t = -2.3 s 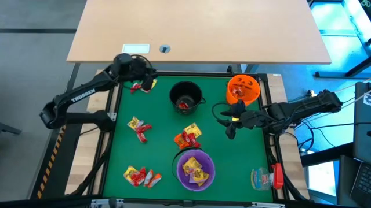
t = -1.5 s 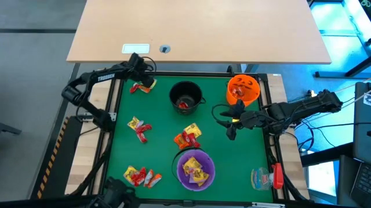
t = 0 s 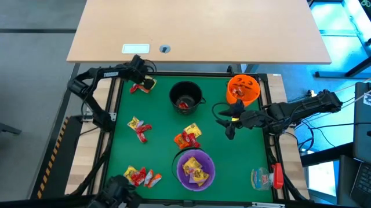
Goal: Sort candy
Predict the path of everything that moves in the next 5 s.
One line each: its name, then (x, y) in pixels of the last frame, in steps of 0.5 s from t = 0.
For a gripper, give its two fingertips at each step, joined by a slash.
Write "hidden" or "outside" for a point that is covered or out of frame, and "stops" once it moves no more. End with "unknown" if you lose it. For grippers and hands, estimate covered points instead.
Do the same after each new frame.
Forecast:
yellow candy packet: (151, 84) (152, 85) (154, 85) (154, 78) (158, 87) (164, 109) (169, 127) (172, 139) (174, 148) (174, 149) (175, 154)
robot's left gripper: (144, 81)/(150, 85) (146, 80)/(150, 82) (149, 82)/(149, 82) (150, 71)/(150, 71) (150, 77)/(150, 77) (162, 100)/(162, 100) (171, 128)/(171, 128) (176, 142)/(176, 142) (176, 143)/(176, 143) (176, 143)/(176, 143) (176, 150)/(176, 150)
robot's right gripper: (216, 121)/(219, 114) (216, 121)/(219, 114) (216, 121)/(219, 114) (216, 120)/(219, 113) (216, 115)/(220, 109) stops

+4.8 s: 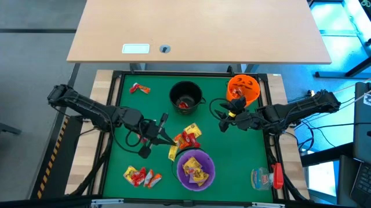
yellow candy packet: (173, 151) (177, 159) (184, 167) (188, 170) stops
orange candy packet: (181, 142) (181, 142) (181, 142) (181, 142) (181, 142) (181, 142) (181, 142) (181, 143) (180, 141) (178, 137) (176, 129)
robot's left gripper: (175, 145)/(175, 145) (179, 154)/(179, 154) (188, 164)/(188, 164) (191, 162)/(189, 164) (185, 148)/(182, 154) (175, 139)/(173, 145) (177, 138)/(174, 146) (180, 137)/(177, 146) (180, 140)/(180, 143) (175, 137)/(175, 137) (174, 126)/(174, 126)

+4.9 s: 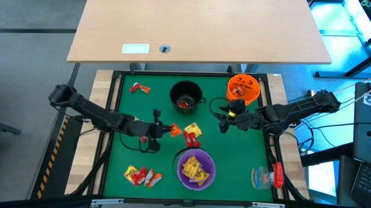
orange candy packet: (175, 130) (177, 124) (179, 121) (181, 117) (181, 116) (180, 115) (180, 114) (182, 113) (194, 104) (223, 95) (235, 92)
robot's left gripper: (173, 129)/(173, 129) (176, 122)/(176, 122) (178, 120)/(178, 120) (179, 116)/(179, 116) (179, 114)/(179, 114) (179, 111)/(179, 111) (180, 114)/(180, 114) (179, 111)/(179, 118) (177, 110)/(178, 119) (178, 112)/(178, 121) (178, 115)/(177, 125)
robot's right gripper: (215, 113)/(219, 108) (208, 115)/(213, 110) (201, 112)/(205, 106) (197, 111)/(200, 106) (186, 113)/(188, 109) (183, 117)/(185, 113) (184, 115)/(184, 114) (185, 115)/(185, 114) (199, 103)/(199, 103) (240, 93)/(240, 93) (245, 91)/(247, 90)

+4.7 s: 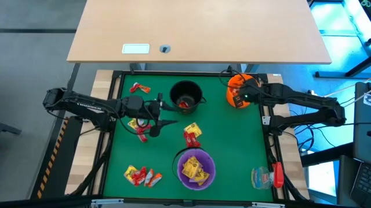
robot's left gripper: (179, 112)/(178, 121) (178, 116)/(177, 125) (177, 115)/(176, 125) (178, 110)/(177, 119) (178, 109)/(177, 119) (178, 107)/(178, 116) (178, 106)/(178, 115) (167, 89)/(169, 97) (141, 76)/(147, 80) (131, 82)/(137, 86) (131, 88)/(137, 92)
robot's right gripper: (244, 93)/(244, 93) (241, 93)/(247, 91) (227, 93)/(232, 90) (211, 107)/(215, 103) (204, 117)/(207, 112) (207, 119)/(211, 114) (206, 123)/(209, 117) (204, 127)/(206, 121) (203, 131)/(204, 124) stops

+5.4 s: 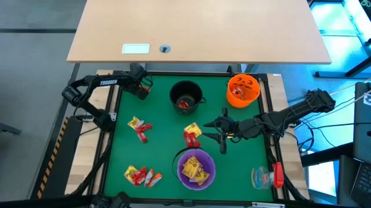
red wrapped candy: hidden hidden (169, 89) (185, 92) (187, 105) stops
robot's left gripper: (133, 89)/(135, 90) (134, 86)/(134, 86) (167, 93)/(167, 93) (183, 96)/(183, 98) (179, 88)/(181, 93) (178, 79)/(180, 85) (171, 74)/(174, 80) (159, 72)/(163, 77) (154, 76)/(158, 80) (146, 83)/(151, 87) (140, 86)/(148, 90)
robot's right gripper: (202, 134)/(203, 126) (202, 133)/(203, 126) (203, 125)/(205, 118) stops

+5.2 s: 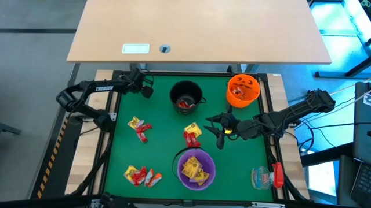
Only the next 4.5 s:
small orange candy bar: hidden hidden hidden (155, 88) (165, 95) (176, 105) (183, 107) (191, 110) (195, 109) (218, 96)
robot's left gripper: (140, 85)/(147, 89) (143, 87)/(149, 90) (147, 89)/(147, 89) (152, 85)/(152, 85) (163, 94)/(163, 94) (175, 104)/(175, 104) (191, 112)/(191, 112) (190, 113)/(190, 113) (189, 112)/(189, 115) (186, 108)/(188, 116)
robot's right gripper: (204, 126)/(206, 120) (203, 126)/(206, 120) (203, 126)/(206, 120) (203, 125)/(206, 119) (192, 117)/(195, 112) (187, 116)/(191, 107) (186, 117)/(191, 107) (188, 117)/(190, 112) (190, 115)/(191, 114) (209, 99)/(210, 98)

